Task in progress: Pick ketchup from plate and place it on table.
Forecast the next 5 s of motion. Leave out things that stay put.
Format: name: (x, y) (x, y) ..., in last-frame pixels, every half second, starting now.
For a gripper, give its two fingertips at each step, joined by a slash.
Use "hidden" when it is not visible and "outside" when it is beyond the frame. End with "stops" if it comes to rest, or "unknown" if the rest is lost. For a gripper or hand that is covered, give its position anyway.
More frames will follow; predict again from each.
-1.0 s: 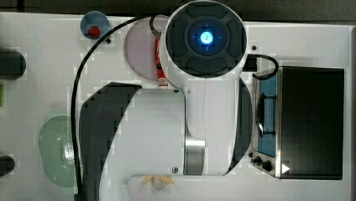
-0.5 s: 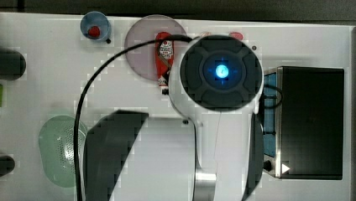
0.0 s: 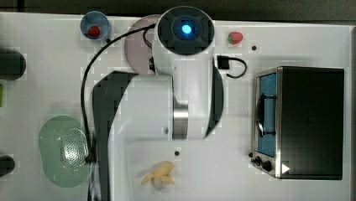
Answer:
red ketchup bottle: hidden hidden hidden hidden hidden (161, 52) hidden hidden (194, 76) (194, 105) (193, 112)
gripper: (188, 95)/(163, 74) (184, 83)/(159, 72) (186, 75)/(162, 70) (181, 67)/(158, 64) (176, 61)/(155, 59) (171, 55)/(156, 54) (176, 61)/(159, 60) (187, 64)/(166, 58) (202, 93)/(183, 83) (200, 119)/(185, 109) (199, 129)/(180, 115)

